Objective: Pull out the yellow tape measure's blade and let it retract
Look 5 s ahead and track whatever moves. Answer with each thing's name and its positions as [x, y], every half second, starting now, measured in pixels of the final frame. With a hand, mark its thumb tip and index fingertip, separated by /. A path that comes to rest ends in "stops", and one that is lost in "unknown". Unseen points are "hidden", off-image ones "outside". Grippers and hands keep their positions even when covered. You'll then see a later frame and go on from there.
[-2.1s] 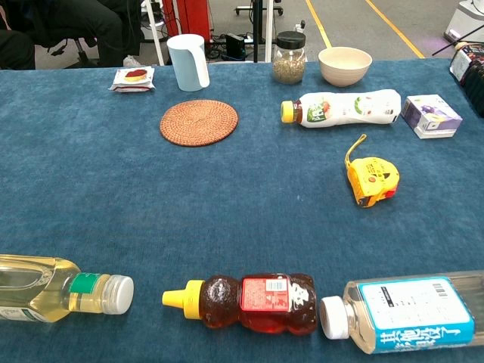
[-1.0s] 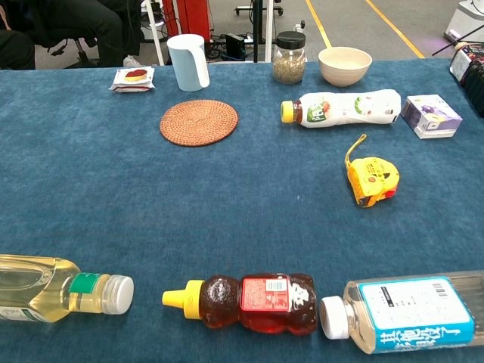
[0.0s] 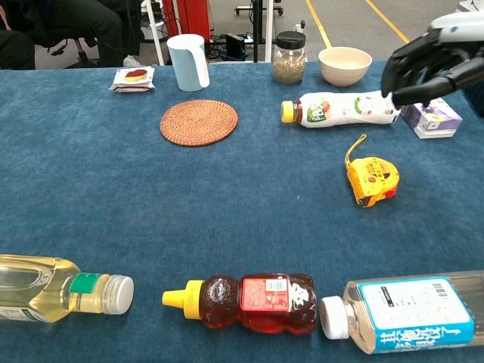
yellow tape measure: [373, 180] [373, 180] [373, 180] [377, 180] [389, 181] [399, 181] stops
right robot hand: [394, 99]/[384, 94] [319, 131]/[316, 133] [305, 163]/[306, 161] [317, 175]/[319, 171] [342, 169]/[345, 165] [360, 158]/[359, 146] [372, 166]/[357, 137] [390, 185]/[368, 143] [397, 195]/[377, 154] [398, 199]/[383, 160] [398, 202]/[388, 162]

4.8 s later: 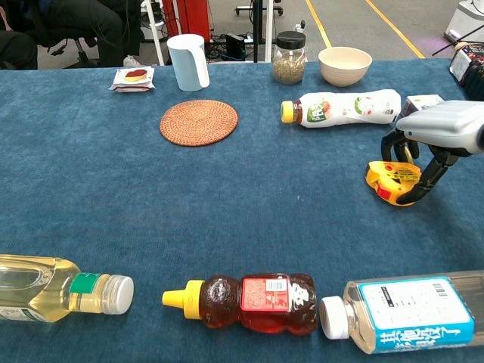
yellow tape measure: [396, 181] [396, 181] [384, 177] [376, 158] [355, 144] [337, 135] [331, 127] [318, 125] [297, 124] [285, 123] [282, 123]
right robot hand: [399, 201]/[387, 162] [397, 203]/[389, 163] [385, 199]/[380, 159] [377, 181]/[371, 139] [361, 170]/[349, 123] [342, 163]/[330, 113] [337, 153]/[327, 104] [324, 152]/[313, 102] [304, 153]/[292, 100] [292, 153]/[280, 99] [288, 153]/[276, 99]
left robot hand: outside outside outside outside [2, 59]/[17, 82] [130, 52]/[108, 85] [175, 89]/[160, 87] [194, 97]/[184, 89] [206, 101]/[203, 93] [219, 103]/[217, 96] [230, 103]/[228, 97]

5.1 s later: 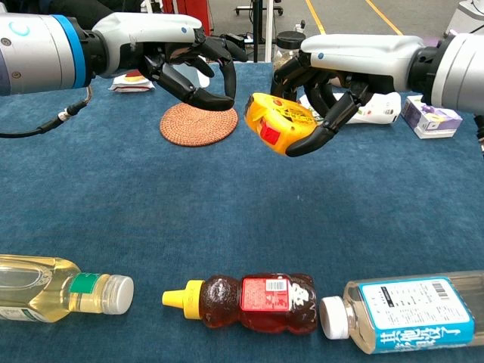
yellow tape measure: [281, 123] [282, 124] [281, 124] [283, 123] [285, 122] [286, 121] [284, 119] [285, 118] [295, 115] [307, 116] [322, 116]
right robot hand: [288, 153]/[276, 99] [288, 153]/[278, 100] [287, 153]/[276, 100] [288, 151]/[278, 99] [291, 150]/[281, 98] [291, 148]/[281, 98] [288, 145]/[280, 95] [290, 143]/[282, 95] [300, 138]/[292, 93] [313, 138]/[304, 94] [330, 137]/[321, 94]
left robot hand: [232, 104]/[230, 98] [243, 102]/[240, 97] [250, 102]/[246, 96] [255, 103]/[252, 95] [256, 100]/[253, 94] [250, 95]/[247, 91] [249, 95]/[245, 91] [246, 93]/[243, 89] [241, 95]/[238, 92] [227, 96]/[224, 93] [205, 98]/[202, 95]

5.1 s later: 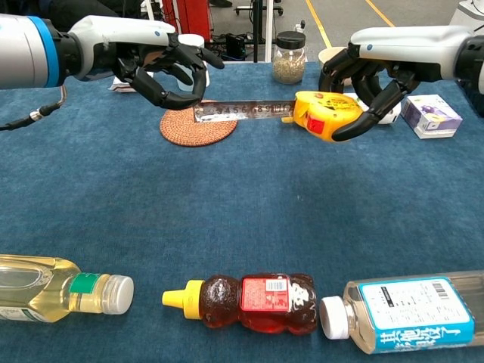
yellow tape measure: [325, 116] [340, 115] [351, 113] [361, 113] [364, 114] [360, 115] [353, 114] [347, 112] [358, 115] [366, 141] [370, 163]
right robot hand: [334, 137]/[324, 94] [348, 136]/[339, 93] [361, 134]/[352, 92] [372, 134]/[362, 92] [375, 136]/[366, 94] [370, 137]/[360, 95] [361, 136]/[352, 93] [355, 134]/[346, 91] [364, 136]/[355, 94] [371, 161]/[361, 120] [379, 182]/[365, 142]
left robot hand: [200, 98]/[197, 95] [164, 96]/[162, 93] [120, 92]/[118, 90] [80, 90]/[79, 88] [63, 89]/[63, 87] [97, 91]/[97, 90] [151, 97]/[157, 91] [202, 106]/[219, 88] [169, 87]/[196, 61] [63, 55]/[95, 27] outside

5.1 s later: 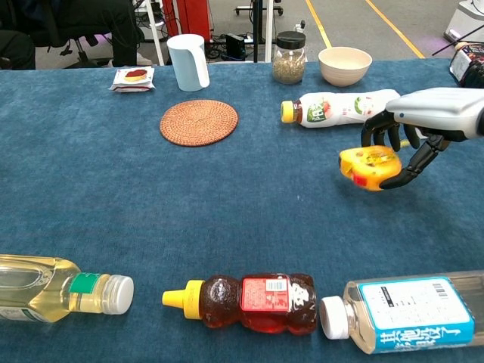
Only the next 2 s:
yellow tape measure: [371, 167] [373, 180] stops
right robot hand: [381, 186]/[366, 147] [386, 175]/[368, 136] [405, 121]/[410, 97] outside outside

